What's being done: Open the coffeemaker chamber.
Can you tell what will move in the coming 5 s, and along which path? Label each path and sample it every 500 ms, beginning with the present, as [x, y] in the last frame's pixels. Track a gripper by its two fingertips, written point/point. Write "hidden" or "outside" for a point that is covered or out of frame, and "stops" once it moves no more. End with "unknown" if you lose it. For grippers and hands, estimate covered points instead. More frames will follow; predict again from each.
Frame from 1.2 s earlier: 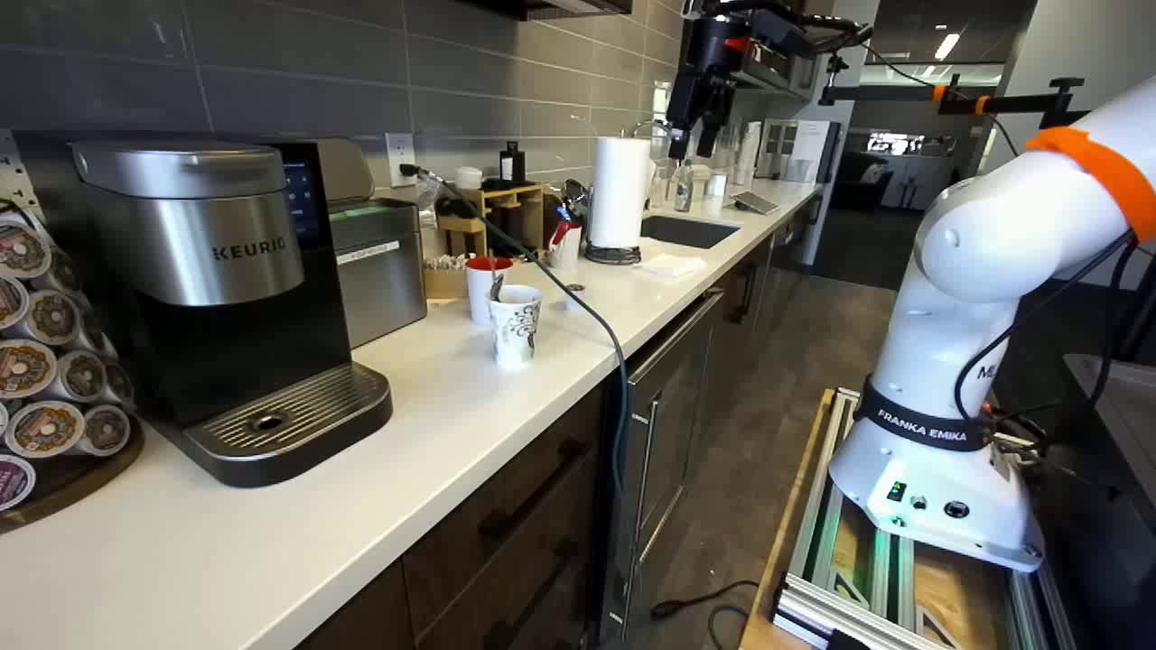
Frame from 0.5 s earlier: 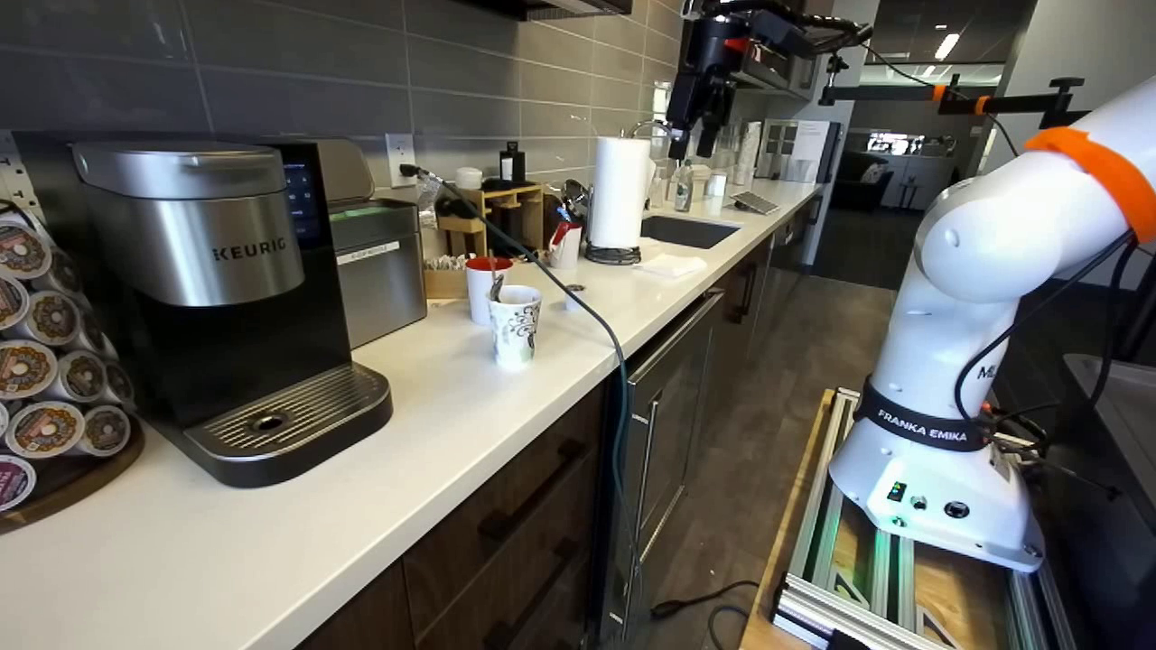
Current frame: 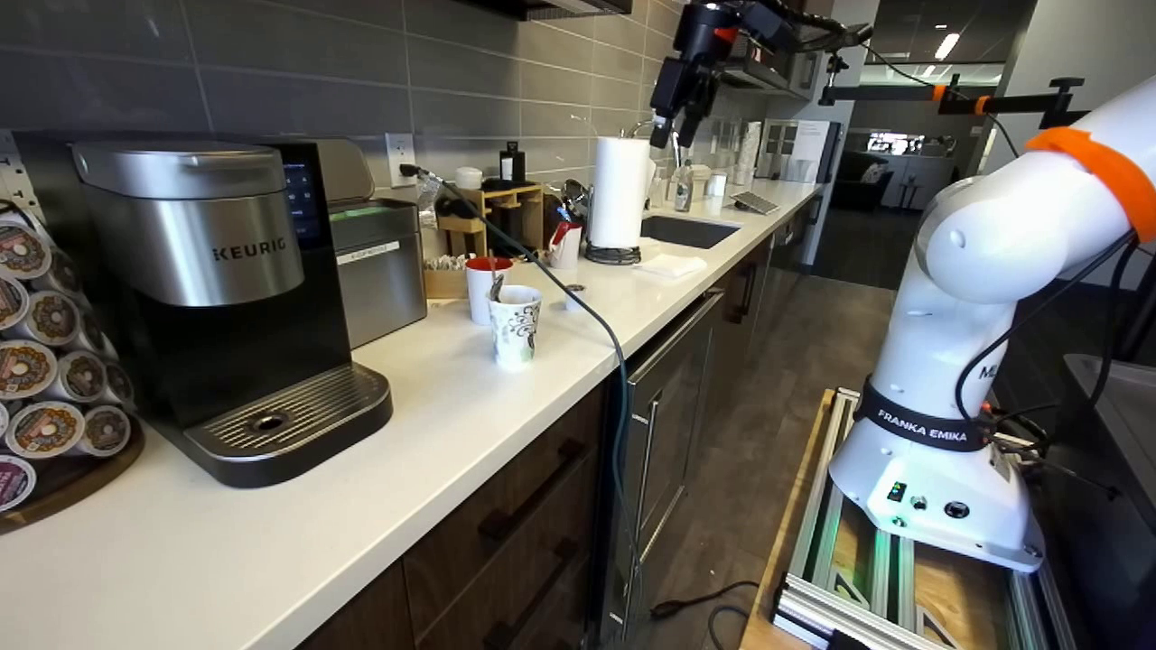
gripper: [681, 147]/[657, 148] [579, 88]/[558, 83] [482, 41]/[471, 49] [431, 28]/[427, 52] outside/[391, 14] outside/[309, 36] [259, 25]/[295, 114] [244, 7]/[274, 99] [245, 7]/[272, 101] [249, 12]/[274, 105] [265, 35]/[294, 132]

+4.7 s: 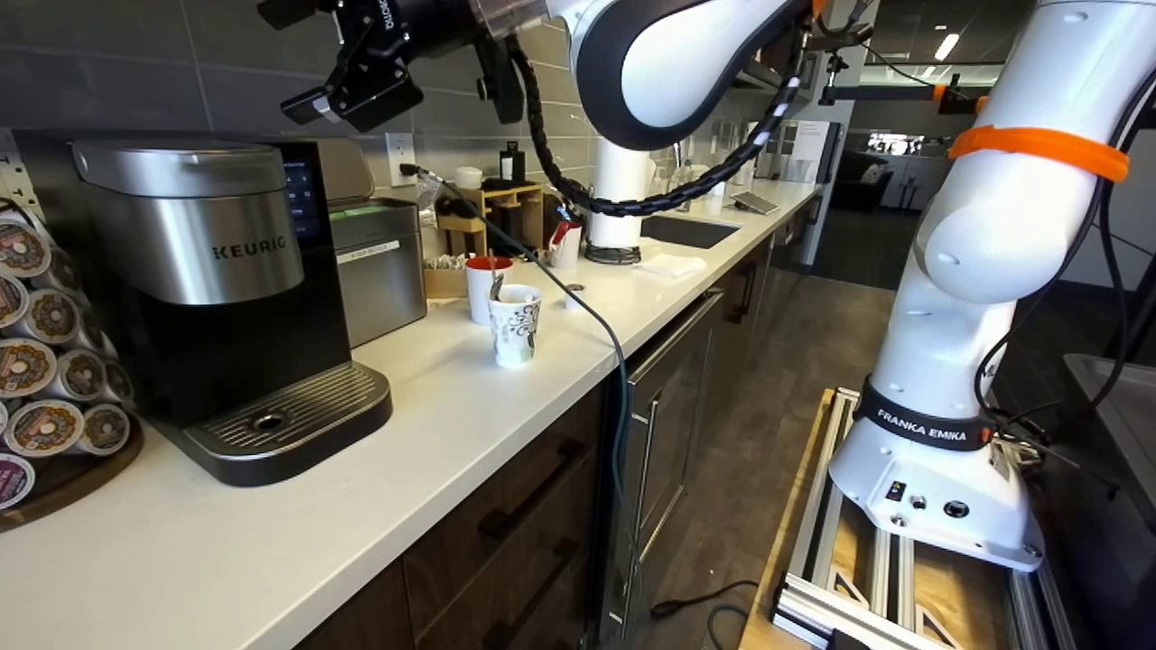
silver coffeemaker lid with handle: [181, 166] [181, 166] [181, 166] [181, 166] [181, 166] [181, 165] [179, 157] [171, 115] [155, 99] [143, 87] [143, 87]
gripper: [262, 19]/[286, 111] [249, 47]/[286, 153] [243, 60]/[286, 168] [222, 65]/[269, 173] [204, 84]/[253, 190] [197, 96]/[243, 197] [186, 72]/[232, 174] outside/[221, 89] outside/[166, 51] outside/[211, 85] [302, 124]/[332, 204]

